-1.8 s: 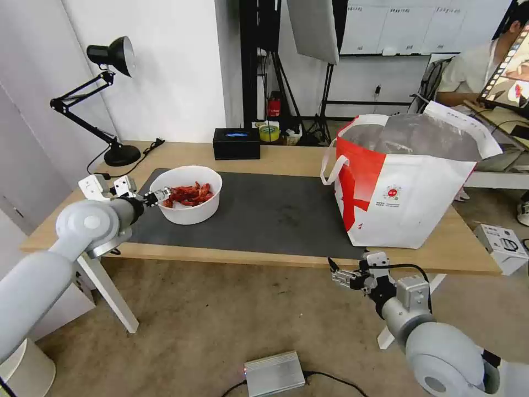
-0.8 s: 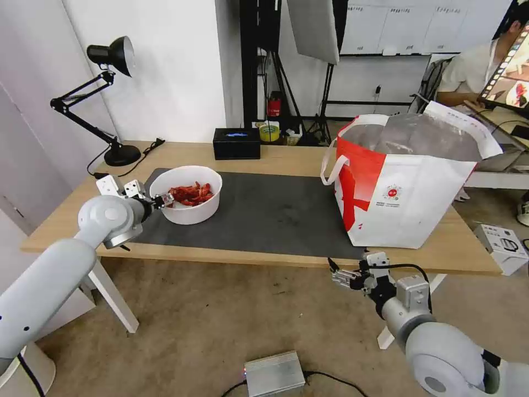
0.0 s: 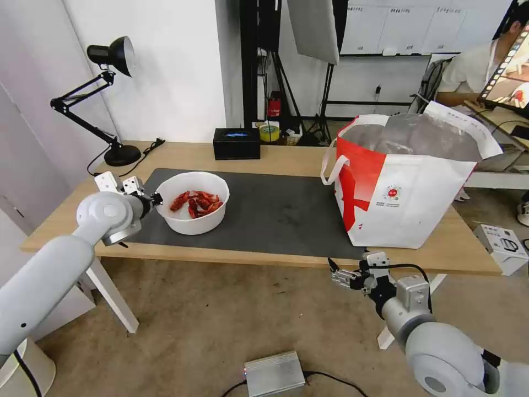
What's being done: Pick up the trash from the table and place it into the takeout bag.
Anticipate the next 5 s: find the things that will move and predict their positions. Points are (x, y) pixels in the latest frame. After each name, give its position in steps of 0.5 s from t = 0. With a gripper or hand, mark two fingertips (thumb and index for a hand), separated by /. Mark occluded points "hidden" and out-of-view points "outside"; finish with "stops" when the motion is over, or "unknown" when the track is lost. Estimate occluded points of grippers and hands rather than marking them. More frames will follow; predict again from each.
white bowl of crayfish shells: (192, 203) (201, 193) (209, 170) (239, 151) (270, 130) (296, 121) (311, 112) (323, 102) (338, 100) (355, 105) (369, 98)
left robot hand: (161, 198)/(171, 204) (169, 185)/(179, 194) (175, 162)/(186, 170) (203, 140)/(213, 148) (232, 116)/(243, 124) (257, 104)/(268, 112) (272, 92)/(283, 101) (283, 80)/(294, 90) (297, 76)/(309, 86) (317, 79)/(327, 90) (334, 70)/(343, 83)
robot's left gripper: (160, 200)/(161, 200) (168, 187)/(168, 187) (172, 161)/(172, 161) (205, 141)/(205, 141) (235, 122)/(235, 122) (255, 111)/(255, 111) (264, 98)/(264, 98) (271, 85)/(271, 85) (293, 85)/(294, 85) (311, 91)/(311, 91) (321, 76)/(321, 76)

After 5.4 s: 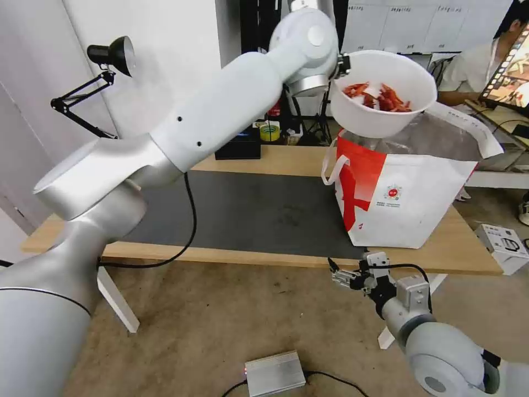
white bowl of crayfish shells: (383, 93) (387, 101) (383, 106) (379, 110) (385, 112) (376, 127) hidden hidden hidden hidden hidden
red and white takeout bag: (403, 179) (403, 179) (403, 179) (403, 179) (403, 179) (401, 178) (398, 177) (395, 178) stops
left robot hand: (348, 64)/(357, 77) (361, 71)/(366, 85) (365, 79)/(368, 91) (367, 85)/(369, 97) (373, 89)/(376, 101) (374, 97)/(380, 108) (368, 96)/(377, 105) (362, 87)/(370, 95) (348, 85)/(356, 91) (301, 110)/(309, 116) (253, 135)/(260, 142)
robot's left gripper: (336, 75)/(336, 75) (356, 77)/(356, 77) (349, 86)/(349, 86) (351, 81)/(352, 81) (359, 78)/(359, 78) (365, 86)/(365, 86) (356, 82)/(378, 90) (350, 75)/(391, 87) (308, 71)/(349, 82) (267, 100)/(307, 107) (215, 134)/(253, 136)

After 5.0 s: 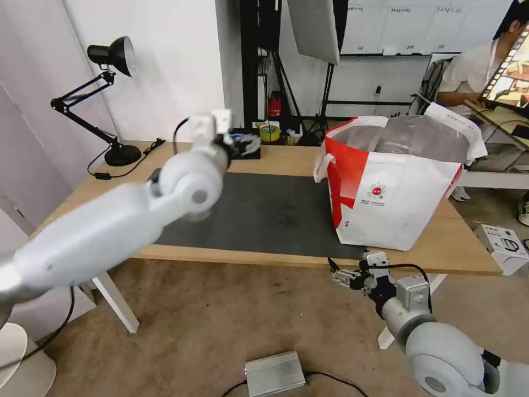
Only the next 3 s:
left robot hand: (253, 135)/(260, 142) (201, 171)/(203, 181) (192, 205)/(194, 218) (182, 223)/(185, 237) (182, 241)/(185, 255) stops
robot's left gripper: (215, 134)/(253, 136) (162, 174)/(200, 171) (153, 205)/(191, 200) (144, 229)/(183, 224) (144, 247)/(183, 242) stops

